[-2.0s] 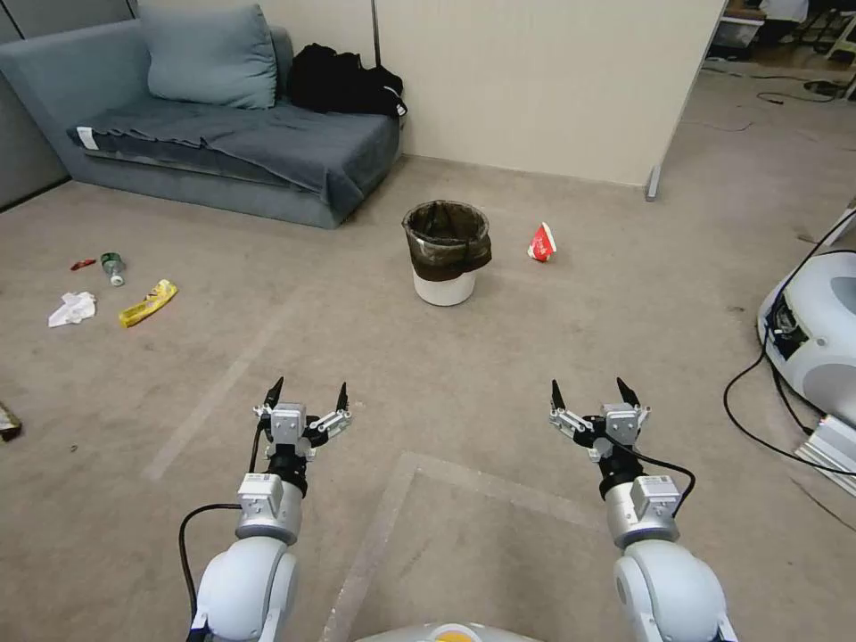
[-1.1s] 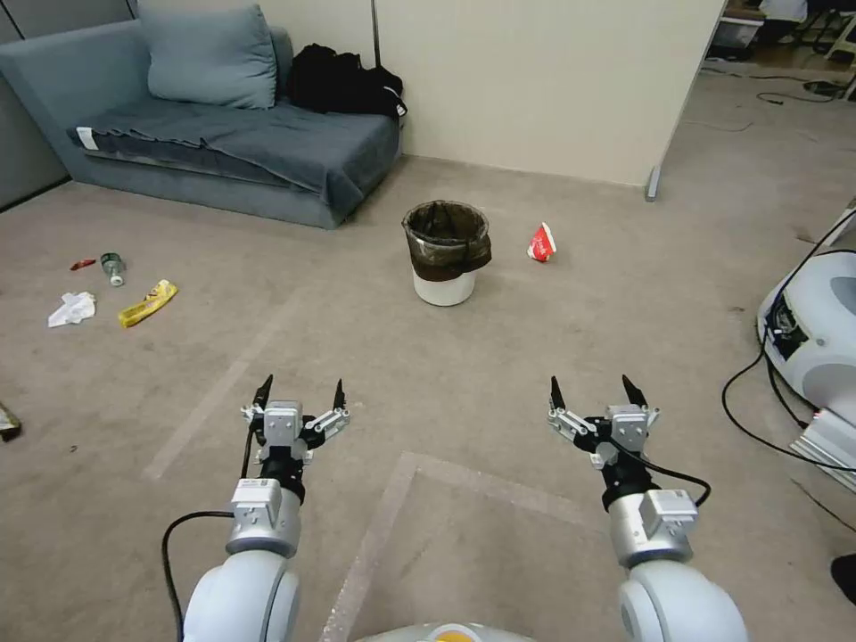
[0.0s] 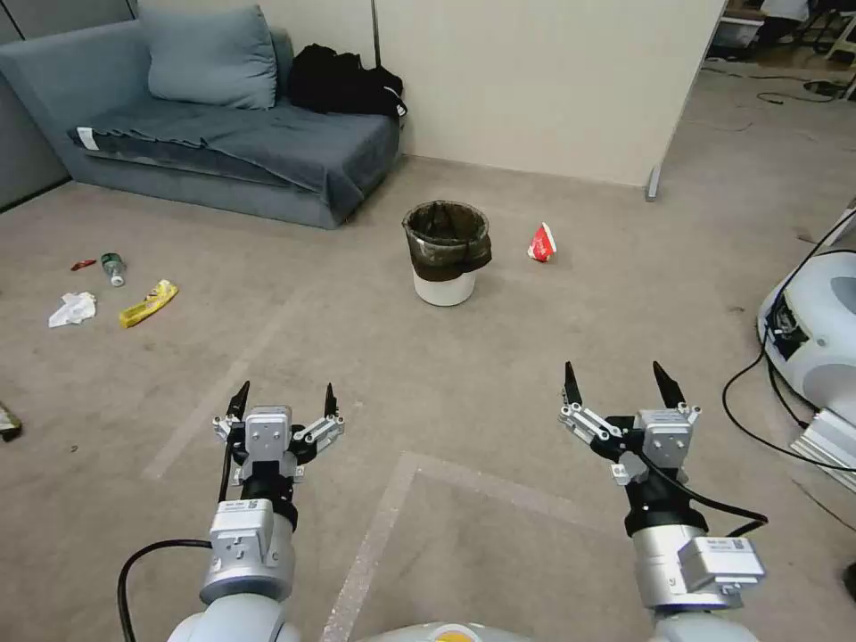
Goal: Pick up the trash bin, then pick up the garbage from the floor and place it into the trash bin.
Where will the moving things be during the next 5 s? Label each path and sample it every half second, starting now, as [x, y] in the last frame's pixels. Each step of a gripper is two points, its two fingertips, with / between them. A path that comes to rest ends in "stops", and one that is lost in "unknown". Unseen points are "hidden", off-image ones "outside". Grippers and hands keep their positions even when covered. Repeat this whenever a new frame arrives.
white trash bin with black liner: [447, 251] [448, 263] [450, 283] [453, 302] [453, 325] [452, 348] [453, 373] [455, 398] stops
crushed red paper bowl: [542, 245] [546, 254] [554, 271] [561, 287] [568, 305] [574, 323] [580, 343] [586, 363] stops
robot's left gripper: [247, 385]/[327, 384] [247, 384]/[327, 384] [249, 384]/[329, 384] [251, 385]/[330, 385] [251, 385]/[330, 385] [253, 384]/[332, 384] [255, 385]/[334, 385] [257, 385]/[335, 386] [303, 351]/[375, 354] [363, 318]/[419, 322] [351, 331]/[403, 330]

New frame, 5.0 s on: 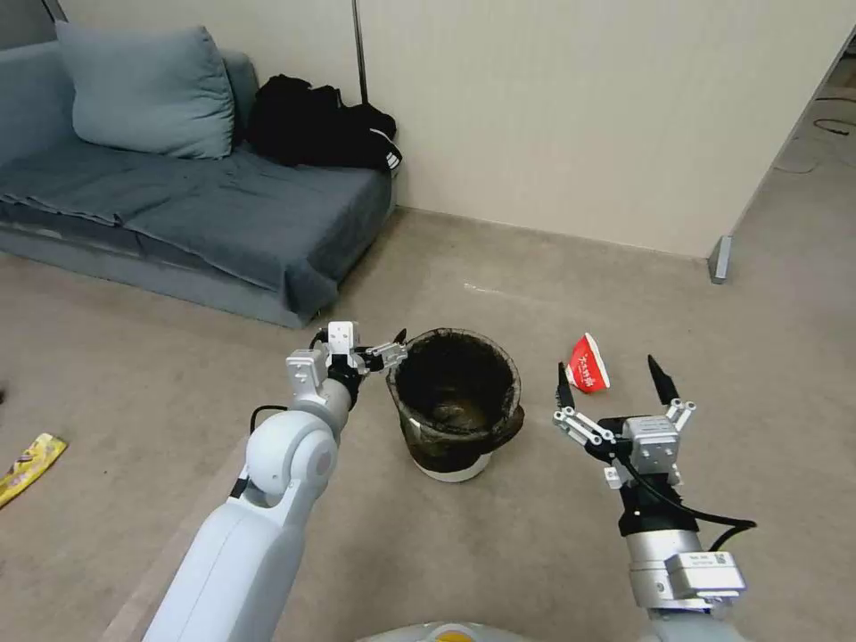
white trash bin with black liner: [455, 403] [455, 403] [455, 403] [455, 403] [456, 405] [458, 407] [458, 407] [448, 396] [428, 389] [408, 411] [395, 404]
robot's left gripper: [351, 331]/[403, 330] [355, 345]/[405, 344] [355, 354]/[403, 354] [375, 369]/[422, 370] [380, 380]/[421, 382] [394, 386]/[411, 386] [401, 392]/[402, 392] [391, 378]/[392, 378] [367, 351]/[368, 351] [325, 377]/[325, 377] [312, 377]/[313, 376]
robot's right gripper: [646, 360]/[561, 367] [640, 363]/[557, 369] [636, 364]/[553, 371] [634, 364]/[551, 371] [631, 364]/[548, 373] [625, 366]/[544, 375] [638, 363]/[553, 372] [642, 350]/[552, 364] [648, 349]/[558, 359] [653, 348]/[563, 356] [661, 354]/[571, 359]

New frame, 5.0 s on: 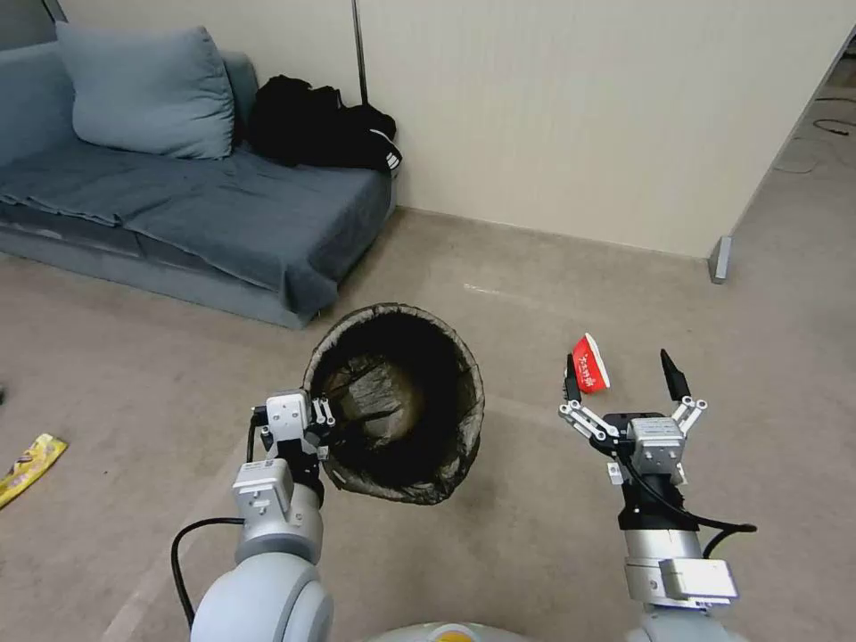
white trash bin with black liner: [395, 404] [397, 408] [399, 412] [402, 413] [404, 417] [405, 424] [404, 429] stops
crushed red paper bowl: [587, 366] [590, 372] [598, 400] [604, 416] stops
robot's left gripper: [312, 377]/[313, 376] [317, 381]/[317, 381] [320, 384]/[320, 384] [322, 385]/[323, 385] [325, 388]/[326, 388] [327, 394]/[327, 394] stops
robot's right gripper: [661, 354]/[571, 359] [662, 359]/[574, 362] [664, 360]/[575, 362] [666, 359]/[577, 360] [668, 354]/[580, 355] [685, 333]/[602, 326] [675, 331]/[597, 324] [637, 367]/[578, 360] [637, 388]/[583, 380] [649, 415]/[598, 409] [656, 430]/[607, 423]

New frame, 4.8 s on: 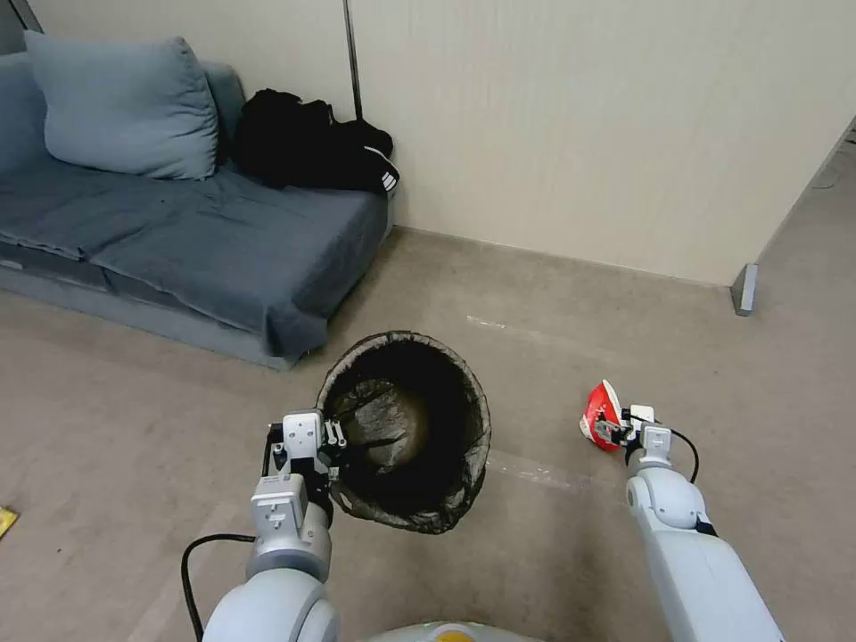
white trash bin with black liner: [404, 432] [404, 432] [408, 440] [409, 441] [411, 441] [416, 443] [421, 445] [423, 445] stops
crushed red paper bowl: [605, 417] [606, 417] [602, 417] [605, 401] [607, 384] [527, 379] [447, 373] [424, 421] [406, 439] [409, 442] [413, 446]
robot's left gripper: [324, 399]/[325, 399] [325, 399]/[325, 399] [330, 407]/[331, 407] [330, 408]/[330, 408] [333, 408]/[333, 408] [343, 413]/[344, 413] [349, 409]/[349, 409] stops
robot's right gripper: [653, 421]/[603, 414] [653, 431]/[608, 425] [617, 434]/[590, 431] [605, 426]/[597, 425] [607, 397]/[600, 397] [547, 322]/[539, 324] [435, 391]/[427, 398] [405, 449]/[397, 457] [415, 432]/[399, 450] [447, 398]/[406, 442] [460, 376]/[405, 430]

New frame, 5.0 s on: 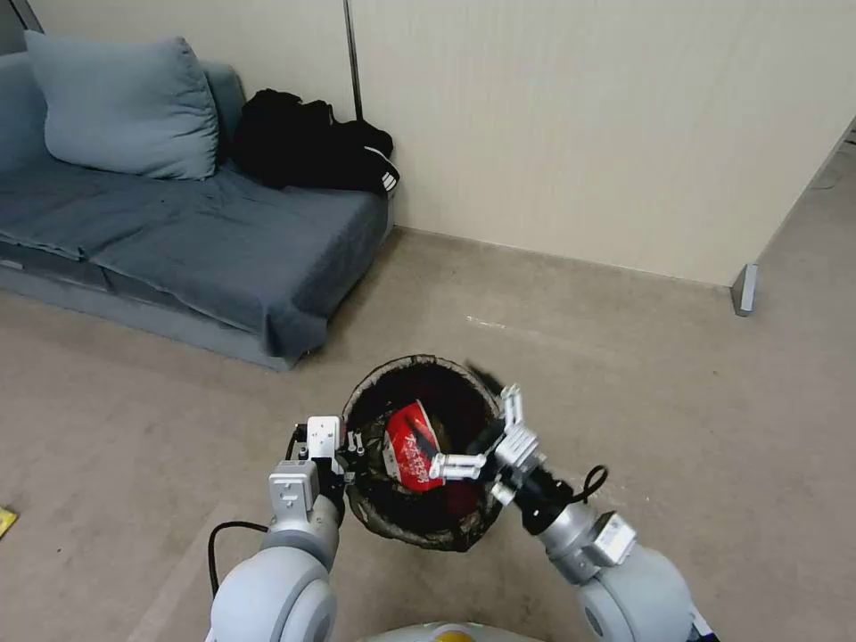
robot's right gripper: [465, 367]/[408, 420] [577, 319]/[499, 339] [602, 369]/[527, 376] [601, 374]/[528, 380] [610, 368]/[537, 370] [608, 365]/[535, 368] [608, 363]/[535, 365] [607, 361]/[533, 363] [609, 359]/[535, 361] stops

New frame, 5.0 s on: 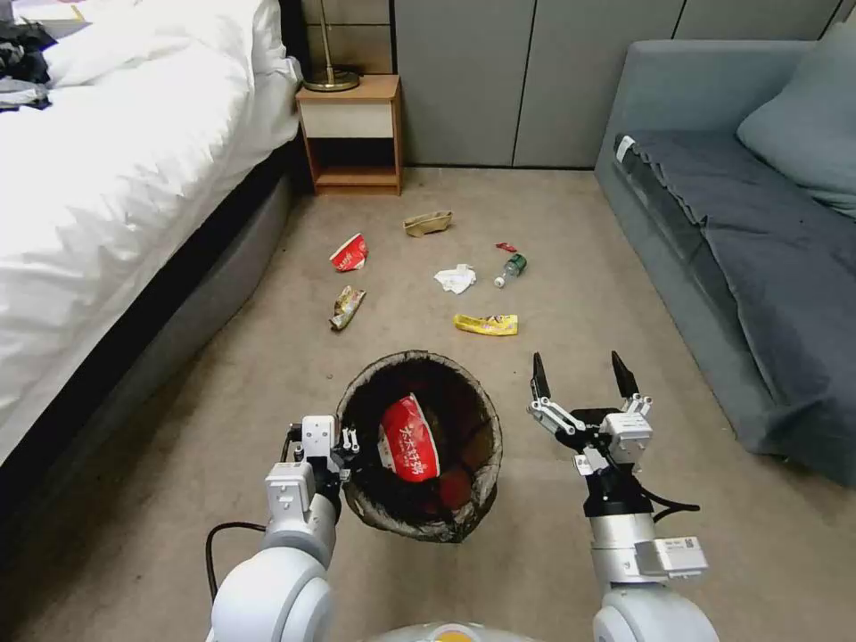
crushed red paper bowl: [409, 439] [410, 439] [410, 439] [408, 438] [406, 437] [404, 436] [401, 434] [398, 434] [395, 434] [395, 439] [393, 445]
robot's left gripper: [346, 410]/[346, 410] [346, 411]/[346, 411] [346, 411]/[346, 411] [345, 410]/[345, 410] [342, 410]/[343, 410] [342, 409]/[342, 409] [334, 404]/[334, 404] [329, 404]/[329, 404] [331, 406]/[331, 406] [333, 409]/[333, 409] [332, 417]/[332, 417]
robot's right gripper: [612, 355]/[538, 357] [610, 357]/[536, 359] [610, 356]/[537, 358] [609, 356]/[536, 358] [608, 357]/[535, 359] [608, 348]/[534, 353] [602, 322]/[532, 332] [555, 359]/[508, 390] [547, 406]/[526, 452] [523, 419]/[506, 463] [505, 421]/[486, 460]

